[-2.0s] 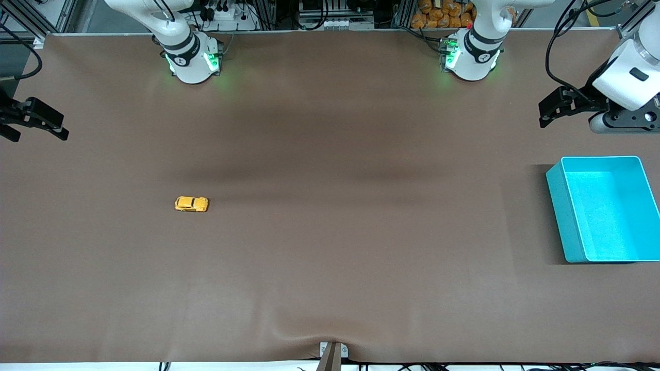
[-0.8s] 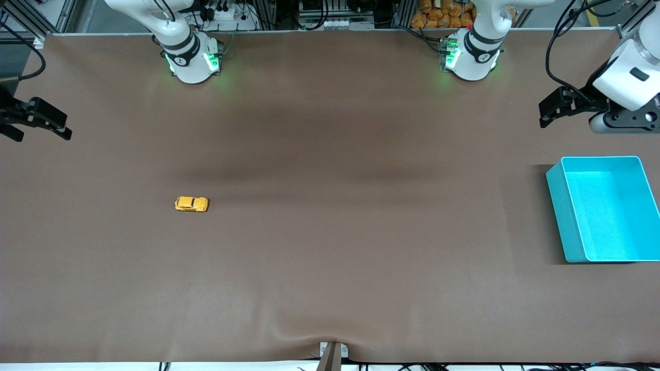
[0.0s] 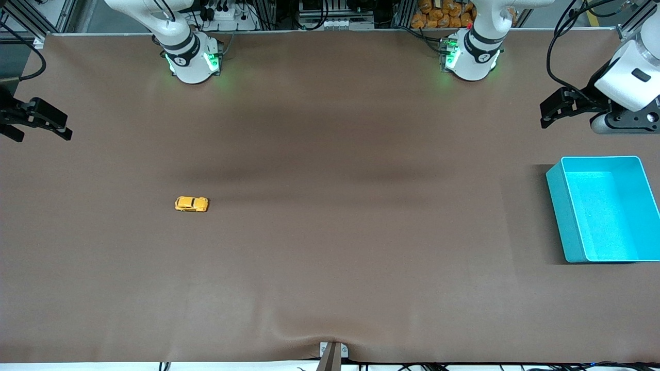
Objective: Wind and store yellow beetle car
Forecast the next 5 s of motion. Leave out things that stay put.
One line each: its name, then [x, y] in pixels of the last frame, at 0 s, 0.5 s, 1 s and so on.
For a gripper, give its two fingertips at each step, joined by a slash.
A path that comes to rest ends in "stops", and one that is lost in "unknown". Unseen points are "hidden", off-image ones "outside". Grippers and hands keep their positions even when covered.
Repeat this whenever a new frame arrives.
robot's right gripper: [24, 138]/[69, 136] [24, 138]/[69, 136] [24, 138]/[69, 136] [24, 138]/[69, 136] [24, 138]/[69, 136] [25, 138]/[69, 136] [26, 138]/[71, 136] [41, 145]/[85, 141] [78, 156]/[119, 146] [130, 170]/[163, 152] [168, 188]/[188, 163]

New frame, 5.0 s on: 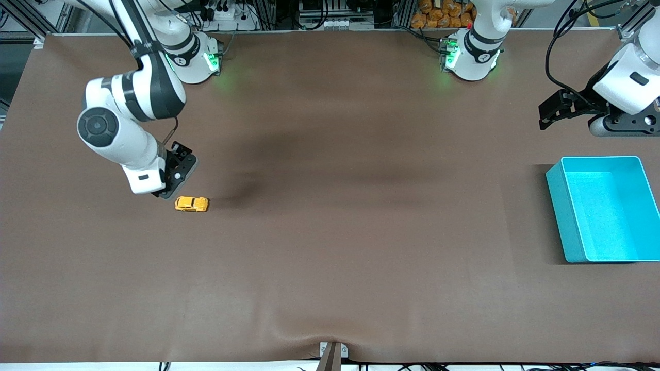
yellow beetle toy car: [192, 204] [192, 204] [192, 204] [192, 204] [192, 204] [192, 204] [192, 204] [192, 204] [190, 204] [181, 205] [169, 205]
robot's right gripper: [169, 188]/[187, 163] [176, 199]/[187, 171] [183, 202]/[189, 176] [186, 206]/[191, 182] [189, 210]/[194, 190] [189, 210]/[193, 192] [188, 211]/[193, 194] [189, 210]/[192, 198] [189, 210]/[192, 198] [179, 210]/[182, 198] [166, 211]/[169, 199]

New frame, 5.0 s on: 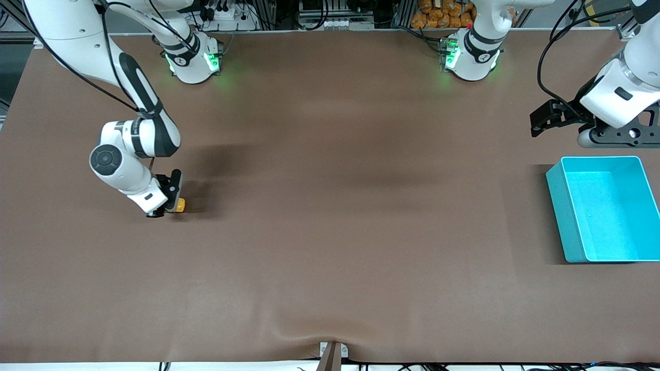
yellow beetle toy car: [168, 205] [150, 204] [140, 203] [204, 203] [272, 204] [338, 203] [400, 200] [407, 200] stops
robot's left gripper: [535, 133]/[578, 133] [534, 133]/[578, 134] [535, 133]/[578, 134] [537, 133]/[580, 134] [537, 134]/[580, 134] [540, 135]/[583, 134] [535, 136]/[576, 133] [522, 146]/[554, 134] [468, 172]/[493, 152] [434, 193]/[446, 165] [417, 205]/[415, 176]
robot's right gripper: [165, 211]/[168, 199] [146, 210]/[149, 198] [136, 208]/[140, 196] [115, 220]/[124, 194] [97, 216]/[107, 187] [93, 210]/[103, 180] [83, 205]/[96, 173] [58, 191]/[80, 159] [21, 165]/[57, 137] [3, 158]/[46, 133] outside/[44, 127]

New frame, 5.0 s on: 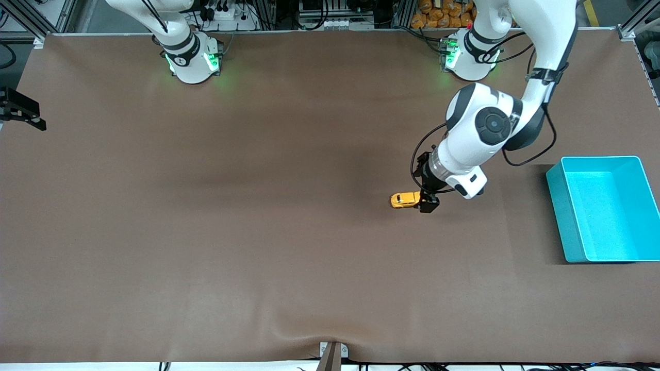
yellow beetle toy car: [407, 200] [407, 200] [407, 200] [407, 200] [423, 202] [455, 207] [487, 211] [531, 212] [584, 202] [614, 197] [611, 212]
robot's left gripper: [417, 205]/[415, 176] [410, 206]/[407, 179] [408, 207]/[407, 181] [408, 206]/[406, 181] [407, 201]/[407, 189] [413, 208]/[414, 195] [455, 216]/[458, 202] [528, 218]/[534, 205] [577, 207]/[588, 197] [608, 197]/[622, 192] [604, 212]/[619, 209]
robot's right gripper: outside/[44, 126] [25, 129]/[69, 124] [35, 117]/[78, 113] stops

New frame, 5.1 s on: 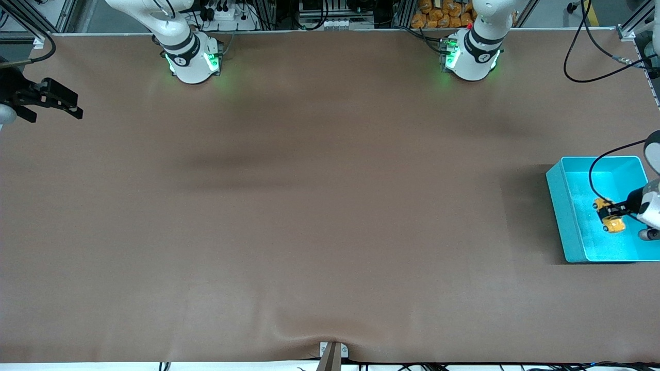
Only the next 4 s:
yellow beetle toy car: [609, 215] [604, 216] [597, 215] stops
robot's left gripper: [601, 216]/[616, 214] [598, 216]/[612, 215] [590, 215]/[605, 214] [597, 217]/[628, 215] [592, 208]/[629, 208] [539, 186]/[579, 187] [530, 139]/[573, 142] [526, 124]/[570, 129] [534, 128]/[578, 132]

